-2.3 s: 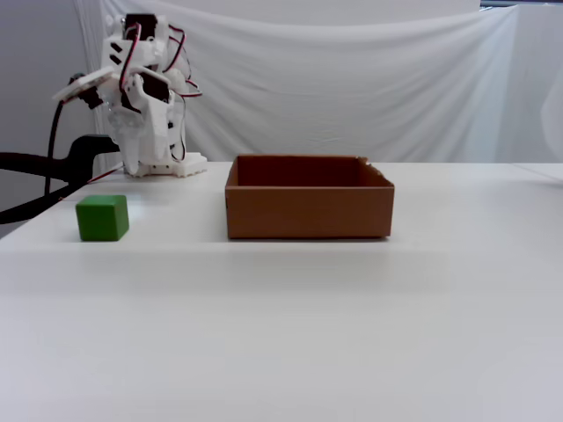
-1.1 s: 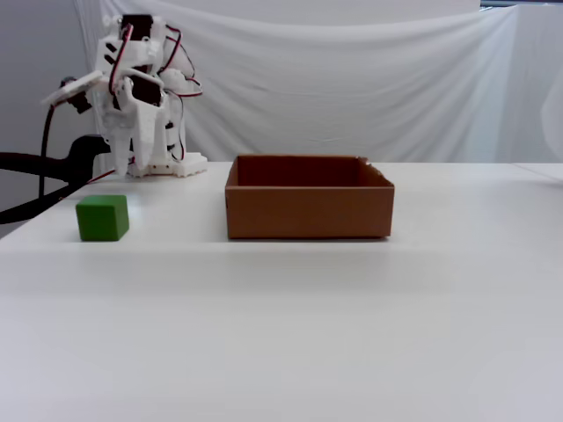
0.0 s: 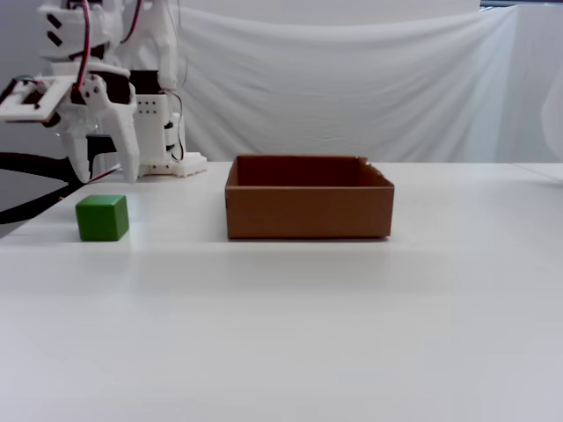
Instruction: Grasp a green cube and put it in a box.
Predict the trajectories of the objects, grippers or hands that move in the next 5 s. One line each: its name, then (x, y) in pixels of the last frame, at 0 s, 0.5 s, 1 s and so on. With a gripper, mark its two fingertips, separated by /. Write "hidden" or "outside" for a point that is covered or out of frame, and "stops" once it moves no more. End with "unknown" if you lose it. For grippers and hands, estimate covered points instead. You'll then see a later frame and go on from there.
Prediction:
green cube: (103, 218) (103, 218) (103, 218) (105, 217) (103, 217) (101, 217) (99, 215) (97, 209) (172, 171) (246, 132) (270, 155)
white robot gripper: (84, 181)/(132, 181) (71, 188)/(123, 189) (87, 197)/(143, 198) (87, 204)/(147, 211) (83, 206)/(138, 213) (80, 207)/(129, 214) (76, 206)/(123, 213) (74, 199)/(119, 207) (150, 164)/(194, 168) (226, 129)/(268, 128) (249, 151)/(291, 151)

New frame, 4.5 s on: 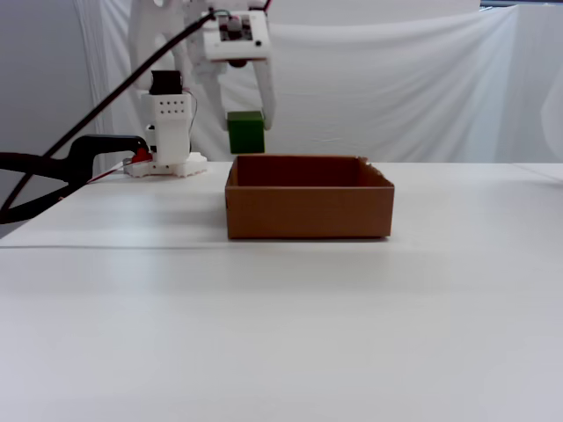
green cube: (246, 132) (270, 155) (293, 178) (301, 193) stops
white robot gripper: (226, 129)/(268, 128) (249, 151)/(291, 151) (272, 173)/(313, 175) (278, 187)/(321, 188) (179, 127)/(221, 119) (116, 150)/(140, 143) (111, 174)/(130, 169) stops

